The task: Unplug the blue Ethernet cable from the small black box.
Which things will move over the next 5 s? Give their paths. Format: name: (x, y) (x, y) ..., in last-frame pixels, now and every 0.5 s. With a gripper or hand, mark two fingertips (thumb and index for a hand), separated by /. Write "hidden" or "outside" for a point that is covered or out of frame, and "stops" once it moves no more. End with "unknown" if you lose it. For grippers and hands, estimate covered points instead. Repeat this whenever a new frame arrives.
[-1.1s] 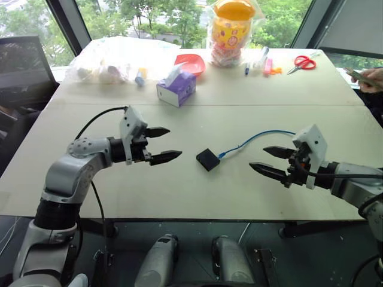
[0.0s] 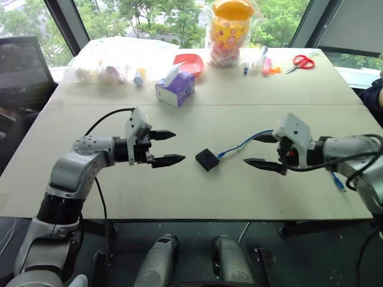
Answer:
small black box: (208, 160) (205, 160) (203, 157) (204, 142) (207, 113) (201, 117) (200, 123) (199, 133) (198, 134) (197, 137) (194, 141)
blue Ethernet cable: (284, 136) (281, 136) (280, 136) (281, 135) (286, 129) (283, 133) (283, 137) (284, 145) stops
left gripper: (177, 135)/(186, 157) (176, 139)/(186, 162) (172, 136)/(184, 159) (177, 130)/(189, 151) (194, 117)/(204, 133) (206, 119)/(213, 127) (205, 123)/(211, 132) (203, 131)/(208, 143) (203, 132)/(207, 143) (201, 135)/(206, 146) (197, 139)/(202, 150)
right gripper: (251, 138)/(243, 160) (233, 143)/(229, 158) (218, 149)/(216, 157) (220, 141)/(220, 144) (223, 113)/(224, 118) (219, 114)/(218, 124) (219, 107)/(212, 133) (212, 126)/(210, 147) (211, 135)/(211, 147) (211, 140)/(210, 146) (212, 142)/(211, 147)
human hand: outside (379, 60)/(374, 66) (373, 61)/(367, 67) (374, 62)/(368, 68) (370, 62)/(364, 67) (369, 63)/(364, 69) (369, 63)/(364, 69) (375, 64)/(368, 70) (376, 66)/(368, 71) stops

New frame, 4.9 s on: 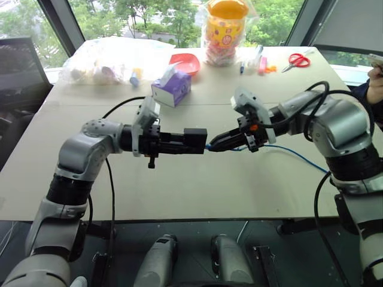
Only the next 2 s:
small black box: (195, 141) (187, 141) (196, 133) (195, 131) (193, 135)
blue Ethernet cable: (280, 148) (288, 145) (293, 134) stops
left gripper: (199, 139)/(204, 150) (190, 139)/(195, 150) (197, 132)/(201, 138) (193, 130)/(200, 137) (183, 132)/(196, 148)
right gripper: (209, 143)/(208, 149) (224, 136)/(223, 142) (235, 129)/(233, 132) (255, 126)/(239, 138) (253, 133)/(236, 145)

